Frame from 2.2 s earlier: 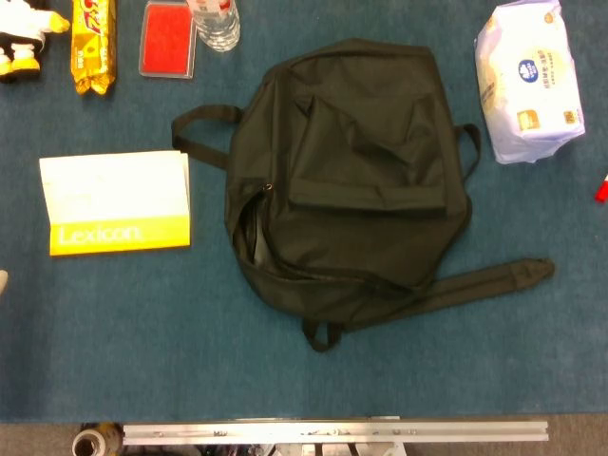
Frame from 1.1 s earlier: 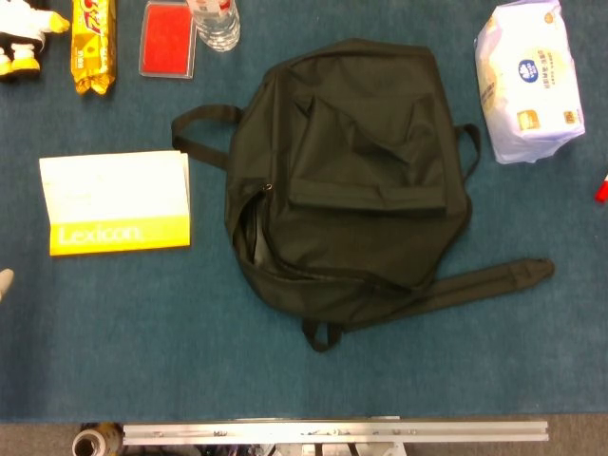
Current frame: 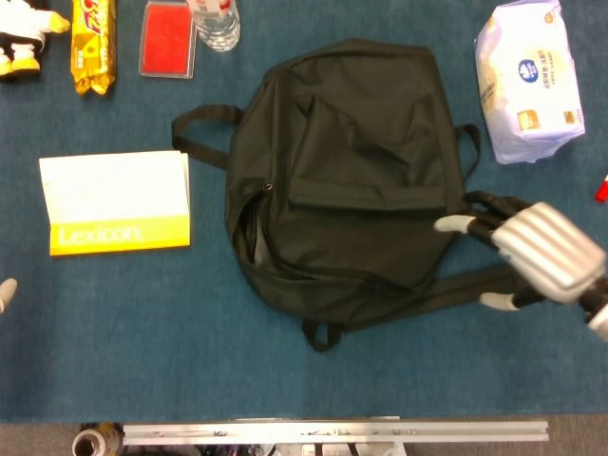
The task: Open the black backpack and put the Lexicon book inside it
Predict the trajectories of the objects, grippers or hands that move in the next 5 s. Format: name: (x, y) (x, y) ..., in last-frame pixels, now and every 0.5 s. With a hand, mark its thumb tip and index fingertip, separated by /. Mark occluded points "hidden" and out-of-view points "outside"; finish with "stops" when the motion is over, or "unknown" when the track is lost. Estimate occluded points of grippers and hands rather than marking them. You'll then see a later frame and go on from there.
black backpack: (344, 180) (344, 180) (344, 180) (345, 180) (348, 181) (366, 187) (388, 192) (394, 194) stops
left robot hand: (12, 281)/(0, 208) (7, 287)/(0, 214) (2, 292)/(0, 219) (1, 290)/(0, 218) (0, 287)/(0, 215) outside (33, 273)/(31, 199) (80, 272)/(80, 199) (104, 265)/(108, 193) (104, 261)/(107, 189) (105, 257)/(107, 187)
right robot hand: (483, 298)/(437, 225) (418, 295)/(371, 227) (355, 292)/(310, 228) (374, 255)/(336, 184) (382, 214)/(355, 178) (425, 167)/(413, 166) (452, 147)/(440, 148) (450, 125)/(437, 129) (453, 127)/(440, 131) (455, 142)/(443, 146) (457, 149)/(445, 153)

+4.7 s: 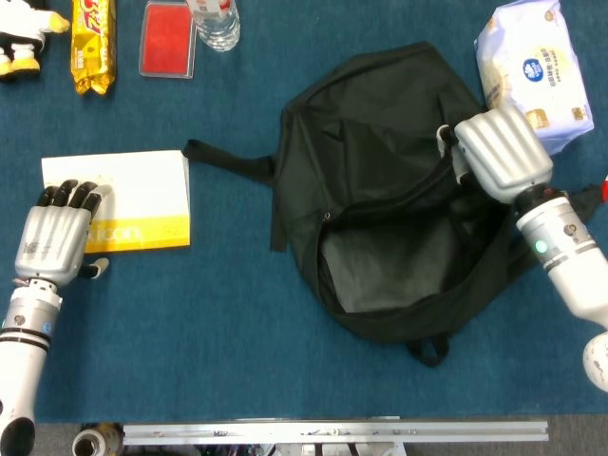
black backpack: (394, 194) (394, 194) (394, 194) (394, 194) (394, 194) (394, 194) (394, 194) (392, 194) (347, 181) (320, 185) (308, 189)
white and yellow Lexicon book: (118, 202) (119, 202) (120, 201) (121, 183) (118, 166) (106, 157) (78, 153) (73, 160) (75, 159) (85, 173) (102, 193)
left robot hand: (105, 260)/(107, 189) (106, 255)/(107, 186) (109, 251)/(109, 183) (105, 224)/(103, 188) (100, 202)/(96, 191) (87, 192)/(84, 186) (55, 189)/(51, 183) (42, 201)/(38, 195) (36, 208)/(32, 201) (41, 223)/(37, 214) (55, 242)/(53, 233)
right robot hand: (454, 148)/(443, 152) (459, 150)/(447, 154) (462, 149)/(450, 155) (465, 148)/(453, 153) (471, 140)/(458, 145) (472, 135)/(458, 139) (459, 130)/(443, 130) (428, 103)/(407, 97) (380, 88)/(356, 78) (348, 89)/(325, 79) (330, 85)/(309, 75)

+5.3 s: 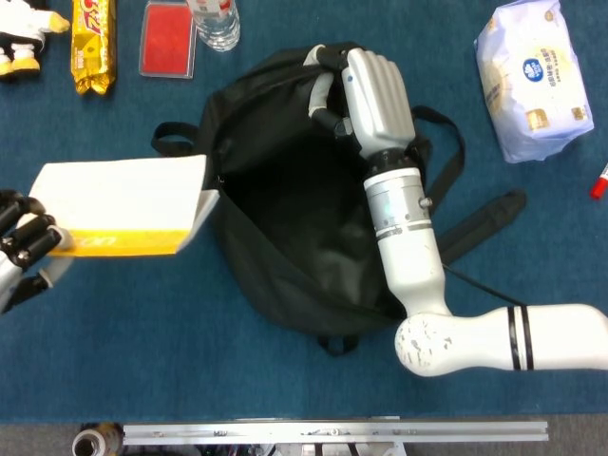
black backpack: (309, 187) (300, 184) (289, 177) (284, 176) (281, 175) (281, 175) (280, 174) (277, 173) (275, 173) (274, 175) (269, 175)
white and yellow Lexicon book: (118, 206) (182, 221) (241, 234) (256, 228) (265, 224) (280, 237) (290, 238) (299, 236) (305, 234) (283, 195) (280, 187)
left robot hand: (69, 256)/(67, 245) (131, 263)/(132, 250) (189, 270)/(193, 256) (206, 262)/(210, 247) (217, 255)/(221, 241) (230, 259)/(235, 244) (238, 257)/(244, 242) (249, 252)/(255, 237) (259, 244)/(263, 229) (246, 227)/(247, 213) (237, 219)/(237, 206)
right robot hand: (328, 75)/(306, 65) (314, 81)/(292, 69) (298, 81)/(275, 69) (286, 85)/(262, 73) (277, 89)/(253, 76) (280, 81)/(257, 68) (278, 79)/(254, 66) (278, 79)/(253, 67) (277, 81)/(250, 70) (287, 79)/(261, 67) (282, 84)/(256, 73)

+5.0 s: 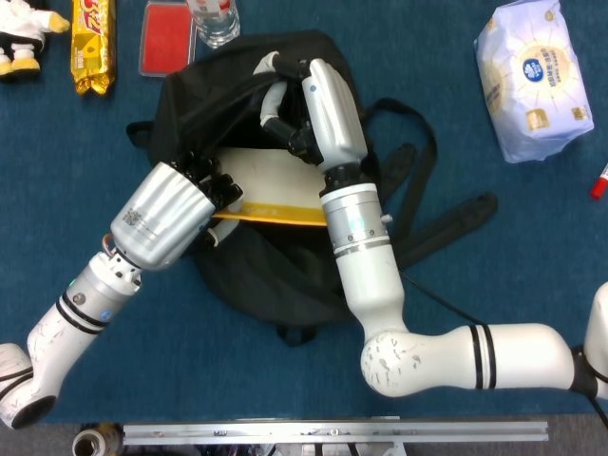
black backpack: (269, 175) (261, 178) (258, 179) stops
white and yellow Lexicon book: (280, 187) (276, 180) (275, 177) (274, 175) (270, 183) (259, 190) (257, 192) (260, 190) (269, 188) (262, 190) (262, 192)
left robot hand: (237, 219)/(237, 206) (231, 216)/(231, 201) (234, 215)/(233, 200) (239, 214)/(239, 199) (232, 224)/(237, 173) (196, 233)/(202, 173) (191, 230)/(194, 175) (202, 225)/(201, 176) (225, 214)/(217, 165) (215, 216)/(211, 168) (146, 226)/(145, 174)
right robot hand: (282, 84)/(256, 73) (285, 82)/(259, 72) (285, 84)/(259, 73) (284, 86)/(258, 75) (285, 84)/(260, 74) (290, 84)/(265, 74) (293, 85)/(268, 75) (294, 85)/(269, 75) (292, 89)/(267, 77) (295, 88)/(269, 77) (300, 95)/(274, 86)

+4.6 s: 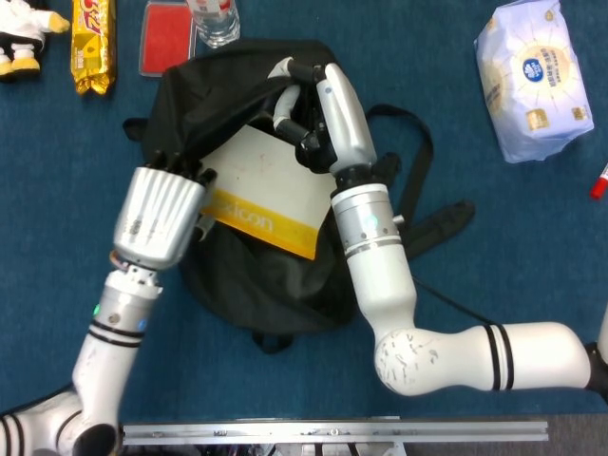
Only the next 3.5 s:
white and yellow Lexicon book: (260, 191) (263, 192) (255, 206) (253, 211) stops
left robot hand: (212, 218)/(208, 169) (129, 229)/(129, 175) (64, 229)/(56, 166) (42, 227)/(28, 163) (37, 225)/(20, 160) (30, 221)/(13, 156) (20, 219)/(4, 153) (10, 220)/(0, 154)
right robot hand: (296, 87)/(270, 77) (301, 97)/(275, 88) (259, 153)/(248, 125) (238, 207)/(236, 142) (250, 236)/(235, 137) (278, 241)/(251, 122) (366, 208)/(347, 91) (493, 173)/(492, 65)

